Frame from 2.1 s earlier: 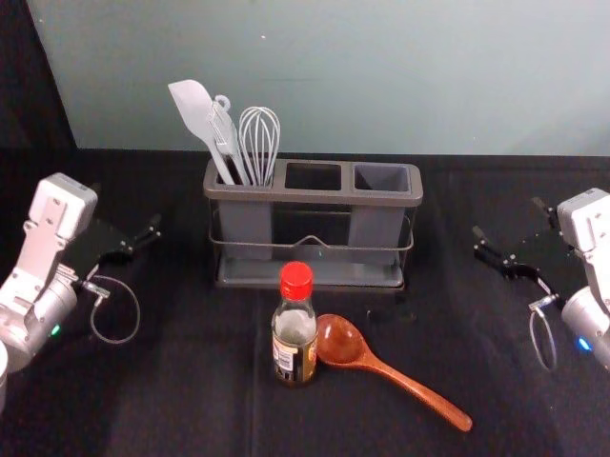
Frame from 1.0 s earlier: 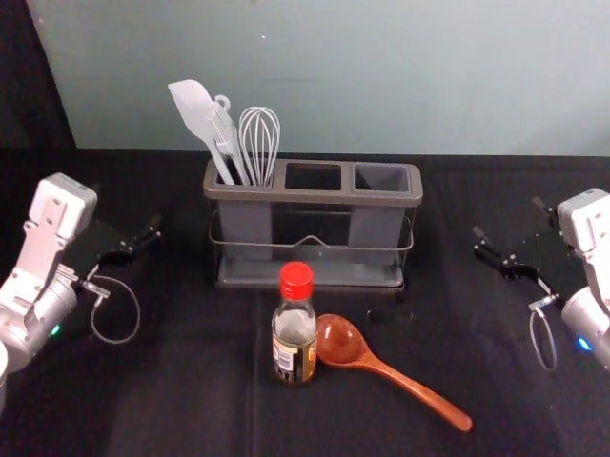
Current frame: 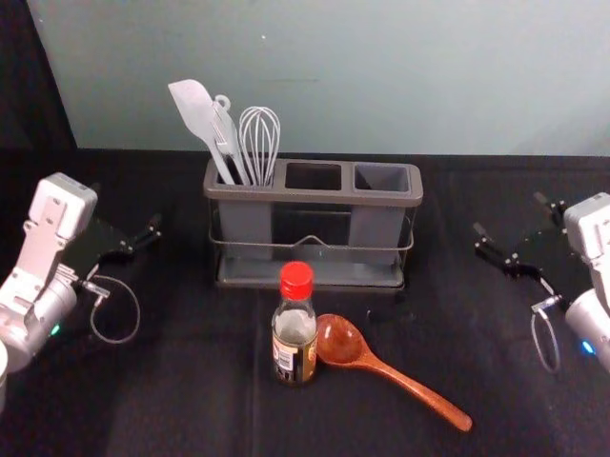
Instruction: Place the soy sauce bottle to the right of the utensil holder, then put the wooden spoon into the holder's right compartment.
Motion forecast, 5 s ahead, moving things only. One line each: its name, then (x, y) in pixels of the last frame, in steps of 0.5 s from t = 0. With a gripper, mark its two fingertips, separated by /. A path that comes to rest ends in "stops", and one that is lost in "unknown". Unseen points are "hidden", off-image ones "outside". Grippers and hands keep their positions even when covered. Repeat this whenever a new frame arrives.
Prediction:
soy sauce bottle with red cap: (295, 328) (295, 328) (295, 328) (295, 328) (295, 328) (295, 328) (295, 328) (295, 328) (295, 328) (295, 326) (323, 307)
robot's right gripper: (478, 230)/(534, 200) (487, 217)/(549, 185) (484, 240)/(538, 202) (425, 325)/(458, 262) (370, 350)/(392, 284) (317, 346)/(338, 282) (283, 325)/(304, 264) (268, 312)/(291, 252) (270, 303)/(287, 260) (276, 292)/(285, 269) (280, 275)/(289, 251)

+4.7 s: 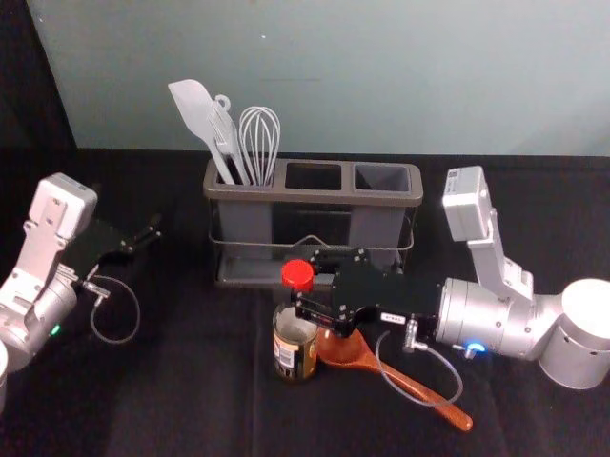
soy sauce bottle with red cap: (295, 324) (342, 296) (411, 273) (478, 256) (483, 238) (471, 227) (467, 228) (463, 230) stops
robot's right gripper: (276, 292)/(285, 269) (293, 259)/(303, 235) (409, 238)/(421, 215) (478, 216)/(492, 198) (481, 198)/(496, 182) (463, 186)/(479, 172) (456, 188)/(472, 174) (456, 189)/(472, 176) (455, 190)/(471, 178) (450, 194)/(474, 174) (444, 201)/(483, 168)

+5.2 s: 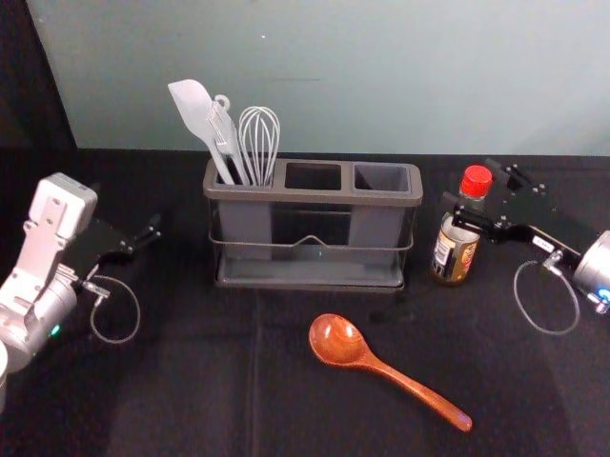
robot's right gripper: (444, 201)/(483, 168) (447, 193)/(488, 158) (444, 178)/(485, 137) (373, 242)/(400, 189) (325, 328)/(346, 275) (329, 376)/(350, 325) (337, 377)/(357, 326) (331, 368)/(350, 316) (324, 366)/(344, 314) (319, 365)/(339, 313) (318, 367)/(338, 315)

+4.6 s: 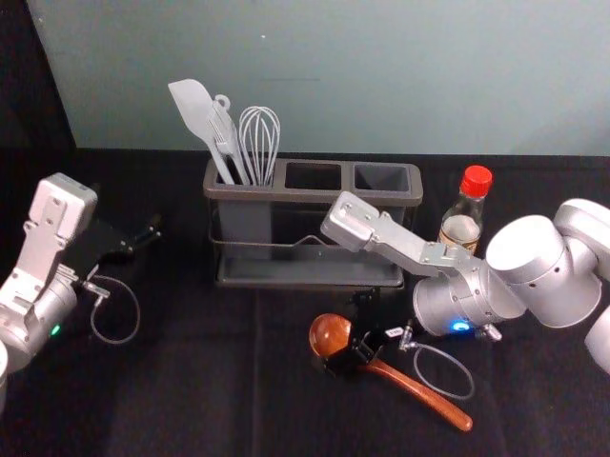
wooden spoon: (379, 368) (379, 368) (380, 367) (380, 359) (376, 329) (379, 243) (379, 153) (371, 99) (358, 72) (352, 81) (355, 111)
robot's right gripper: (319, 366)/(338, 314) (318, 367)/(338, 315) (319, 365)/(337, 317) (319, 363)/(336, 319) (316, 330)/(335, 285) (322, 230)/(351, 181) (329, 126)/(363, 71) (328, 70)/(360, 18) (312, 44)/outside (305, 54)/(335, 9) (308, 85)/(337, 41)

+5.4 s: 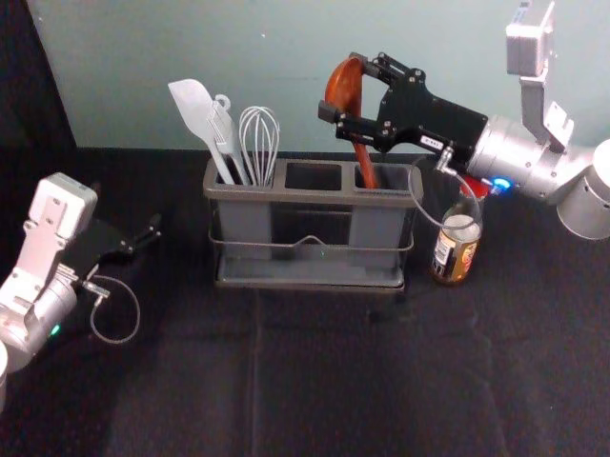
wooden spoon: (359, 136) (370, 160) (378, 179) (377, 184) (376, 189) (375, 189) (368, 187) stops
robot's right gripper: (321, 109)/(348, 65) (338, 135)/(366, 89) (358, 158)/(388, 112) (356, 167)/(386, 122) (357, 169)/(387, 125) (356, 170)/(387, 125) (355, 173)/(390, 121) (354, 171)/(390, 119) (368, 150)/(411, 98) (433, 144)/(488, 100) (502, 195)/(562, 176)

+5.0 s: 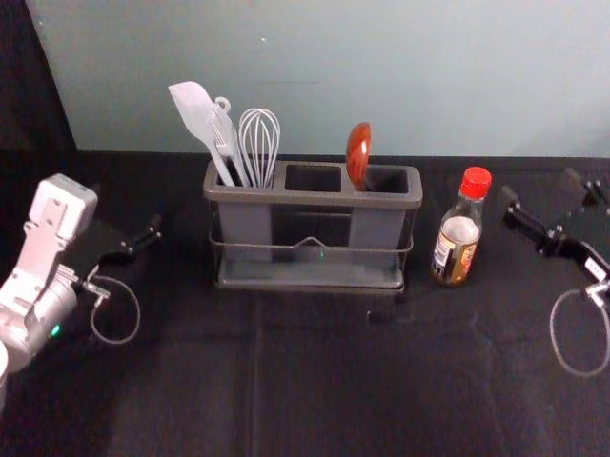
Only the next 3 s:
robot's right gripper: (502, 195)/(562, 176) (507, 235)/(567, 220) (488, 249)/(546, 234) (482, 248)/(539, 232) stops

